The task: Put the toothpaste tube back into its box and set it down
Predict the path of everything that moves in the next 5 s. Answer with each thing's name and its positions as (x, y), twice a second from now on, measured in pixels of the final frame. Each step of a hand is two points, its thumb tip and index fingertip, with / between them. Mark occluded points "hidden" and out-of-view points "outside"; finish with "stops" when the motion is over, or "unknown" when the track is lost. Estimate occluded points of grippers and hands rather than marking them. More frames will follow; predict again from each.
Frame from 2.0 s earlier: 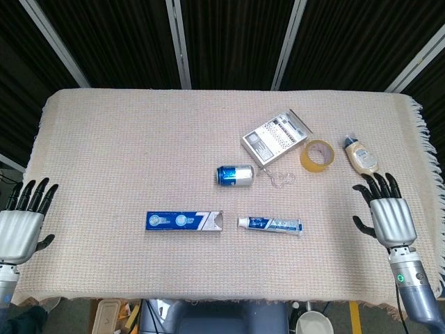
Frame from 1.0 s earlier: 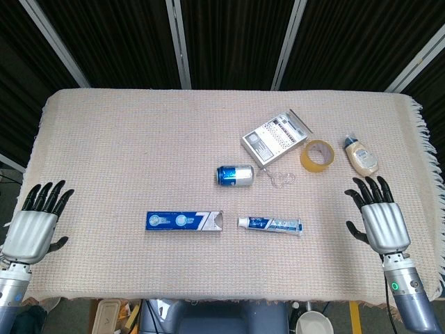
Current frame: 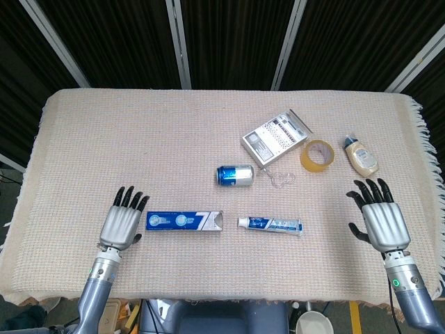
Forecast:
blue toothpaste box: (184, 221) (184, 221) (184, 221) (184, 221) (184, 221) (184, 221) (184, 221) (184, 221) (182, 216) (177, 206) (152, 190)
left robot hand: (140, 235)/(148, 197) (148, 235)/(157, 200) (159, 236)/(170, 202) (168, 236)/(178, 202) (179, 234)/(188, 205) (177, 232)/(185, 205) (175, 232)/(183, 206) (176, 231)/(183, 206) (174, 228)/(181, 204) (165, 219)/(171, 194) (140, 205)/(144, 178)
right robot hand: (350, 223)/(347, 194) (349, 223)/(346, 194) (352, 223)/(348, 194) (356, 225)/(353, 195) (358, 226)/(355, 196) (360, 226)/(357, 197) (362, 227)/(359, 198) (364, 228)/(361, 199) (364, 228)/(362, 199) (332, 236)/(326, 210) (301, 237)/(295, 214)

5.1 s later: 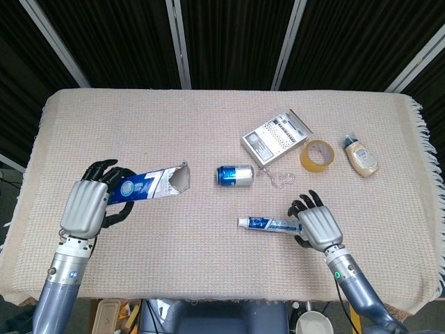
blue toothpaste box: (145, 186) (139, 184) (137, 184) (136, 184) (130, 184) (132, 187) (133, 198) (125, 207) (135, 207) (163, 205) (184, 205)
toothpaste tube: (270, 225) (270, 225) (269, 225) (268, 225) (273, 225) (270, 219) (273, 210) (274, 201) (270, 197) (266, 198) (265, 202)
left robot hand: (132, 201)/(136, 175) (127, 200)/(131, 173) (125, 199)/(128, 173) (124, 199)/(128, 173) (118, 199)/(122, 173) (121, 203)/(124, 177) (130, 212)/(127, 187) (122, 221)/(119, 197) (132, 220)/(130, 198) (159, 218)/(159, 196) (179, 217)/(180, 196)
right robot hand: (296, 237)/(289, 214) (292, 234)/(287, 213) (288, 234)/(282, 215) (280, 235)/(275, 216) (286, 234)/(284, 219) (282, 228)/(282, 215) (281, 219)/(281, 206) (284, 210)/(284, 197) (282, 207)/(283, 193) (280, 208)/(281, 194) (280, 212)/(281, 198)

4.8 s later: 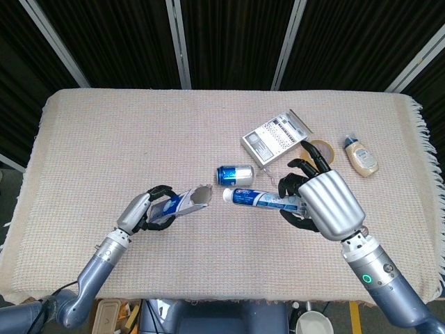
blue toothpaste box: (179, 205) (191, 206) (204, 208) (213, 212) (225, 214) (222, 211) (214, 214) (170, 222) (163, 217) (159, 215) (164, 211)
toothpaste tube: (266, 200) (264, 204) (259, 206) (257, 209) (252, 211) (254, 206) (250, 210) (184, 217) (166, 217) hidden hidden
left robot hand: (175, 217)/(175, 196) (186, 218)/(187, 197) (199, 220)/(201, 199) (207, 223)/(210, 202) (217, 225)/(222, 203) (212, 222)/(216, 201) (205, 226)/(210, 204) (166, 237)/(169, 206) (157, 229)/(157, 203) (152, 225)/(153, 203) (157, 219)/(158, 201)
right robot hand: (280, 210)/(282, 196) (279, 214)/(280, 200) (275, 216)/(276, 202) (272, 219)/(272, 205) (268, 218)/(269, 204) (289, 210)/(273, 180) (318, 177)/(307, 141) (325, 186)/(318, 152) (323, 189)/(316, 156) (328, 193)/(321, 162) (333, 196)/(327, 166)

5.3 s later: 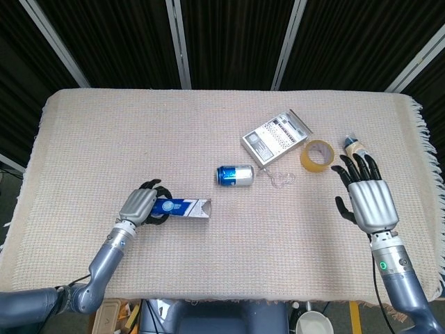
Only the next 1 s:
left robot hand: (168, 215)/(170, 198) (116, 221)/(118, 193) (63, 226)/(65, 187)
right robot hand: (337, 197)/(332, 168) (356, 200)/(352, 171) (375, 204)/(372, 175)

